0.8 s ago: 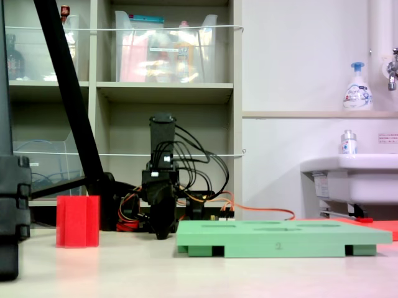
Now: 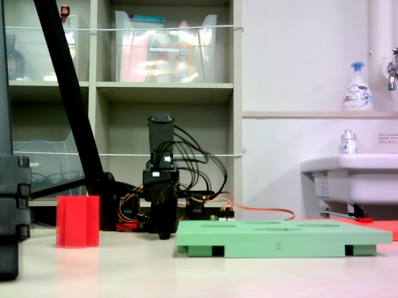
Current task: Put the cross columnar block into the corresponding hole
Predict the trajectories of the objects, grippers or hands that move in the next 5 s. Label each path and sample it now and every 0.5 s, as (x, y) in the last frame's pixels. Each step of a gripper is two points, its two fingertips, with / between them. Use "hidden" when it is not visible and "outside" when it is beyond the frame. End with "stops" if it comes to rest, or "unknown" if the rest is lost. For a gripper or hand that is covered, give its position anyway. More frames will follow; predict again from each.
red cross-shaped block: (78, 222) (78, 222) (78, 222) (78, 222) (78, 222) (78, 221) (79, 221) (79, 220) (75, 203) (118, 155) (197, 176)
gripper: (164, 267)/(168, 250) (152, 267)/(159, 251) (144, 245)/(148, 241) (136, 186)/(142, 185) (123, 179)/(119, 186) (117, 188)/(113, 200) (117, 195)/(113, 210) (116, 201)/(112, 213) (116, 191)/(112, 198) (130, 166)/(145, 161) (165, 174)/(204, 174)

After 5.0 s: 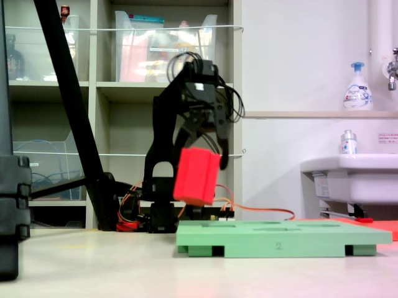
red cross-shaped block: (197, 176) (256, 184) (266, 192) (274, 200) (278, 211) (279, 224) stops
gripper: (165, 174)/(204, 174) (207, 186)/(252, 182) (218, 200)/(265, 195) (225, 207)/(272, 201) (229, 217)/(276, 211) (234, 228)/(282, 220) (209, 190)/(270, 180) (163, 101)/(183, 61) (144, 218)/(143, 189) (160, 264)/(160, 242) (161, 266)/(161, 250)

